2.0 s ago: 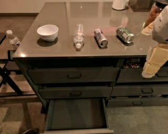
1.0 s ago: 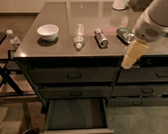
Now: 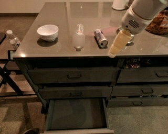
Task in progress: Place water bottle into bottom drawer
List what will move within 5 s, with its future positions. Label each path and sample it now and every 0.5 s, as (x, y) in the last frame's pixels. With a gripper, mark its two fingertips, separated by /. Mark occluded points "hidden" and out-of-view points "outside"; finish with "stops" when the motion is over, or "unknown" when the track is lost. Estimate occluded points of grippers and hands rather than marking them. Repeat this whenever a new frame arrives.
robot gripper: (111, 55)/(123, 28) (100, 47)/(112, 22) (96, 44)/(112, 20) (83, 41)/(101, 21) (74, 40)/(93, 22) (69, 38)/(88, 23) (63, 35)/(84, 23) (63, 34)/(85, 23) (64, 34)/(86, 24) (64, 34)/(86, 25) (62, 35)/(83, 26)

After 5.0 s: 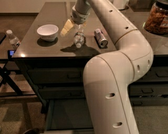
clear plastic water bottle: (79, 36) (79, 36) (79, 36) (80, 35) (80, 34) (79, 33) (79, 33) (80, 32) (80, 32) (80, 32) (81, 36)
robot gripper: (62, 35)/(83, 26) (67, 37)/(87, 28) (70, 38)/(90, 28) (72, 38)/(88, 29) (74, 39)/(85, 31) (76, 37)/(82, 32) (76, 37)/(82, 32) (77, 36)/(82, 31) (77, 36)/(82, 30) (77, 35)/(83, 30) (78, 40)/(83, 34)

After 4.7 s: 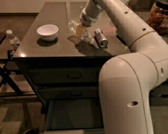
clear plastic water bottle: (81, 32) (82, 38) (83, 45) (83, 46) (84, 53) (85, 59) (85, 66) (86, 77) (85, 84) (85, 91) (83, 101)
robot gripper: (77, 35)/(83, 30) (78, 42)/(84, 36) (79, 49)/(85, 43) (79, 50)/(85, 43) (80, 57)/(85, 51) (80, 64)/(86, 57) (80, 70)/(86, 63) (80, 81)/(86, 74) (80, 89)/(86, 82) (79, 94)/(85, 88) (77, 104)/(84, 98)

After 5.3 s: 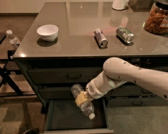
clear plastic water bottle: (83, 101) (83, 106) (84, 111) (84, 112) (85, 114) (86, 116) (85, 117) (82, 117) (82, 116) (79, 117) (76, 116)
robot gripper: (77, 104)/(84, 98) (77, 108)/(84, 104) (79, 112)/(85, 110) (79, 113)/(85, 111) (80, 115)/(85, 114) (81, 116)/(86, 116) (80, 117)/(85, 117) (78, 116)/(83, 117) (77, 116)/(82, 117) (75, 116)/(79, 117) (72, 115)/(76, 116)

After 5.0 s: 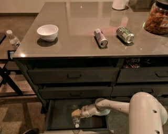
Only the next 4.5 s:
robot gripper: (72, 115)/(76, 116) (71, 115)/(76, 116) (71, 114)/(75, 115) (71, 114)/(75, 115) (70, 115)/(75, 116) (70, 115)/(74, 116) (70, 115)/(74, 116) (70, 116)/(74, 117) (70, 116)/(74, 117) (69, 115)/(73, 118)

